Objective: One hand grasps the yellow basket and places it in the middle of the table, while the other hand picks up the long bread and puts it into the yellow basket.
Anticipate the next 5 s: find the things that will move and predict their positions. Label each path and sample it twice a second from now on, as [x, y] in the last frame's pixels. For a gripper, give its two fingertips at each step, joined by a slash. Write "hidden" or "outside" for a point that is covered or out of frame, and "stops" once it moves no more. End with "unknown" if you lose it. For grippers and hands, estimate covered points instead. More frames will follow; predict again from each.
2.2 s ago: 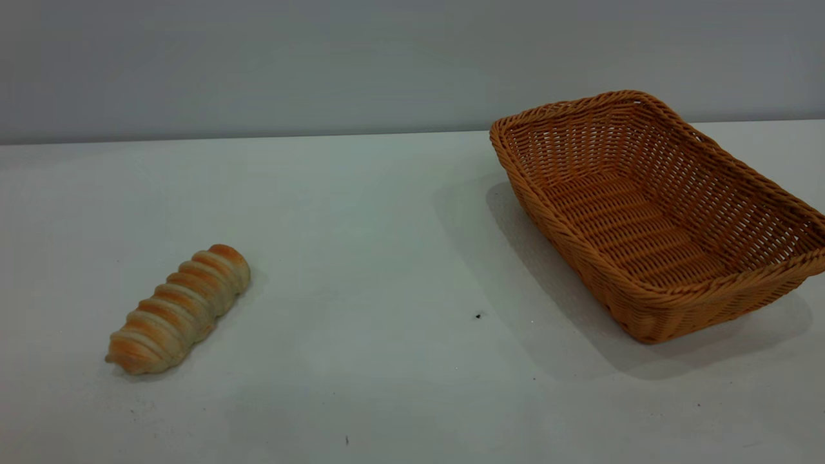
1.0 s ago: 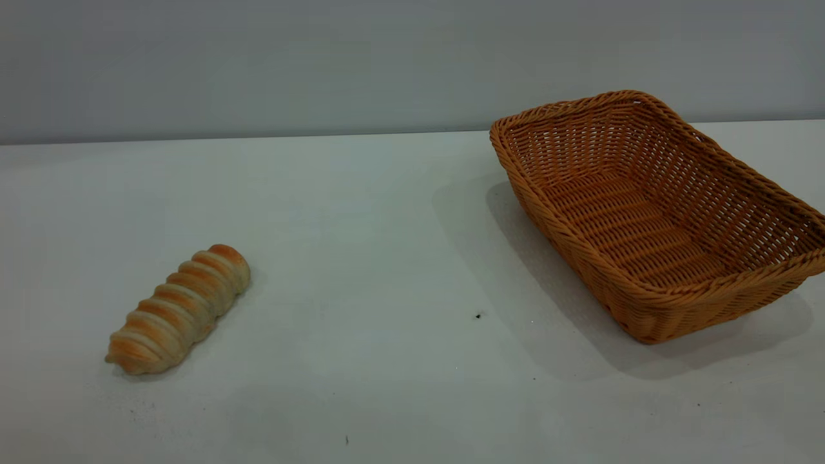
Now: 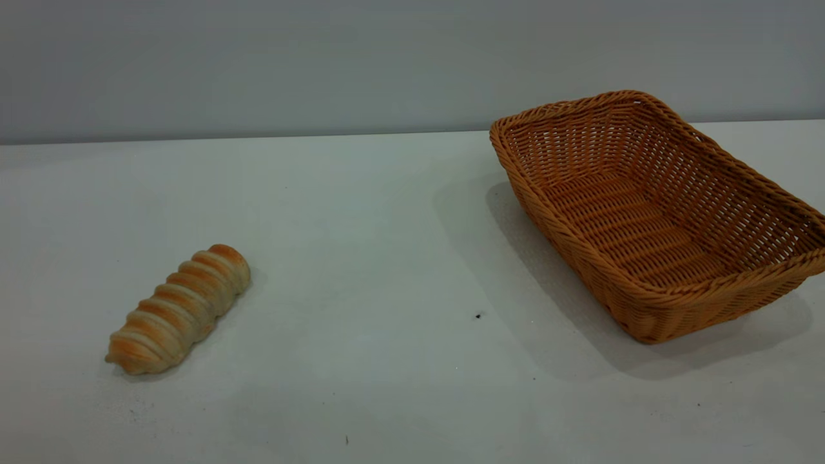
yellow wicker basket: [660, 215] [660, 215] [660, 215] [660, 215] [660, 215] [652, 215] [610, 213] [550, 215] [462, 242] [409, 275] [404, 286]
robot's right gripper: outside outside outside [816, 186]/outside [754, 234]/outside [726, 260]/[799, 297] [713, 287]/[745, 305] [704, 264]/[709, 266] [627, 246]/[632, 248] [585, 259]/[597, 260] [584, 263]/[650, 256]

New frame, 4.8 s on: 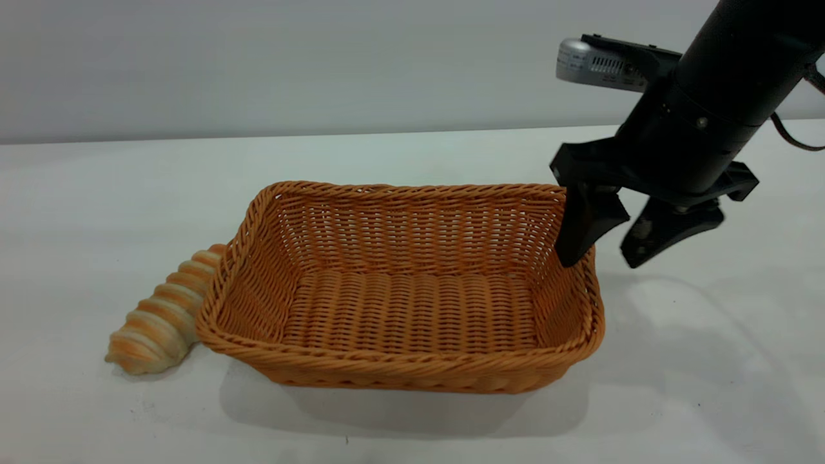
long ridged bread: [179, 309] [179, 309] [179, 309] [179, 309] [179, 309] [179, 309] [175, 288] [210, 197] [309, 146] [364, 190] [369, 258]
robot's left gripper: outside outside outside/[25, 205] [30, 257]/[97, 253] [96, 291]/[155, 289] [138, 320]/[191, 321] [163, 321]/[170, 321] [160, 183]/[168, 184] [297, 137]/[304, 138] [366, 233]/[375, 236] [340, 206]/[392, 230]
robot's right gripper: [567, 253]/[629, 254] [610, 170]/[665, 160] outside outside outside outside outside outside outside outside outside

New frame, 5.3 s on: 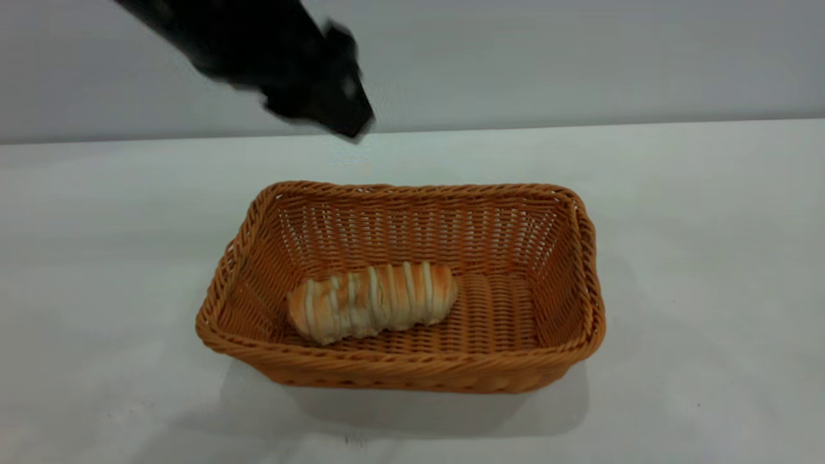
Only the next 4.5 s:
robot's left gripper: [312, 103]/[361, 130] outside outside outside outside outside outside outside outside outside

